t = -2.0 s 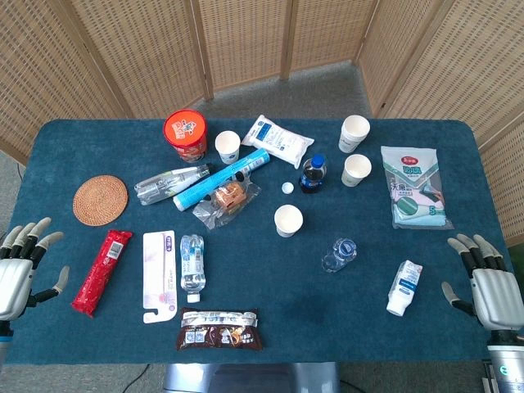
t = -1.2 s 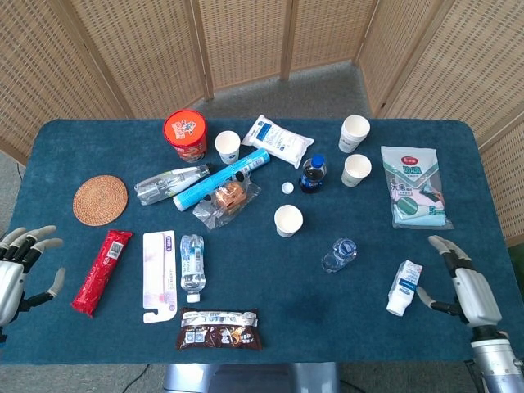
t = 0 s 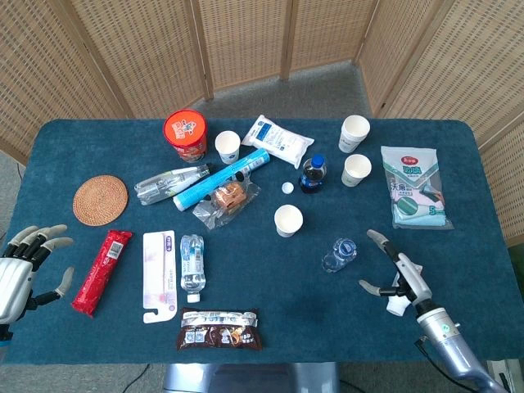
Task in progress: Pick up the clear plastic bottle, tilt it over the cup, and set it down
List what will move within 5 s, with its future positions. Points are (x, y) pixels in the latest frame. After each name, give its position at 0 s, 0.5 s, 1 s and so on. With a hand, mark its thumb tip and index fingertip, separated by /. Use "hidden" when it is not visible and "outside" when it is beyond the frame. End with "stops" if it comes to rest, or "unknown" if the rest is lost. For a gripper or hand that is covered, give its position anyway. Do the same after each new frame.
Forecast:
clear uncapped plastic bottle: (339, 255) (339, 255) (339, 255) (339, 257) (338, 262) (341, 263) (346, 258) (342, 246) (334, 233) (324, 225) (323, 220)
left robot hand: (71, 269)/(71, 240) (73, 269)/(73, 241) (68, 268)/(68, 241) (64, 268)/(65, 241) (61, 267)/(61, 241) (62, 265)/(62, 239) (62, 261)/(61, 234) (62, 257)/(62, 228) (64, 254)/(63, 220) (65, 255)/(62, 217) (63, 255)/(61, 216)
right robot hand: (360, 282)/(368, 232) (345, 275)/(352, 227) (332, 273)/(339, 226) (326, 271)/(331, 233) (323, 267)/(325, 248) (325, 263)/(329, 255) (328, 259)/(333, 252) (323, 251)/(328, 239) (315, 240)/(320, 218) (308, 234)/(311, 205) (308, 232)/(308, 202)

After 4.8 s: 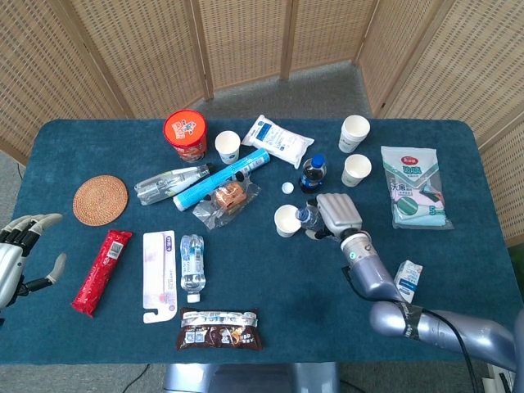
clear uncapped plastic bottle: (322, 221) (324, 220) (331, 219) (329, 218) (329, 215) (331, 212) (331, 209) (330, 209) (329, 209) (332, 212) (326, 209)
right robot hand: (307, 233)/(309, 202) (310, 232)/(308, 202) (317, 230)/(311, 201) (315, 228)/(309, 199) (314, 225)/(309, 196) (316, 223)/(311, 194) (315, 221)/(310, 192) (314, 222)/(309, 192) (314, 223)/(308, 192) (317, 224)/(311, 193) (315, 222)/(315, 191)

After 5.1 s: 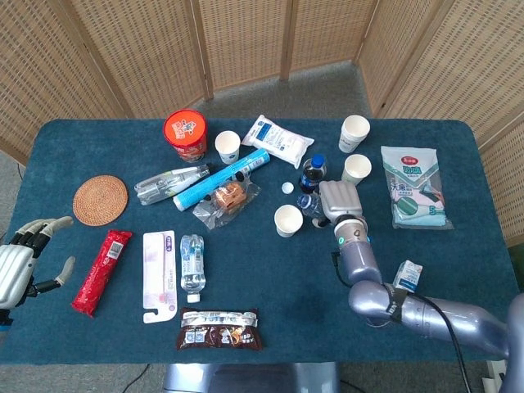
clear uncapped plastic bottle: (324, 208) (350, 204) (358, 214) (341, 221) (341, 216) (341, 216) (342, 218) (342, 221) stops
left robot hand: (72, 258)/(71, 219) (73, 257)/(72, 219) (77, 257)/(75, 219) (71, 258)/(70, 221) (71, 257)/(69, 220) (71, 256)/(68, 220) (73, 256)/(71, 219) (76, 255)/(74, 218) (76, 255)/(75, 217) (73, 253)/(70, 215) (60, 260)/(55, 221)
right robot hand: (314, 222)/(316, 191) (329, 205)/(340, 179) (338, 213)/(350, 195) (323, 219)/(332, 208) (323, 213)/(330, 204) (324, 214)/(328, 204) (327, 216)/(329, 197) (332, 215)/(340, 181) (337, 211)/(350, 170) (355, 197)/(368, 154) (405, 209)/(410, 174)

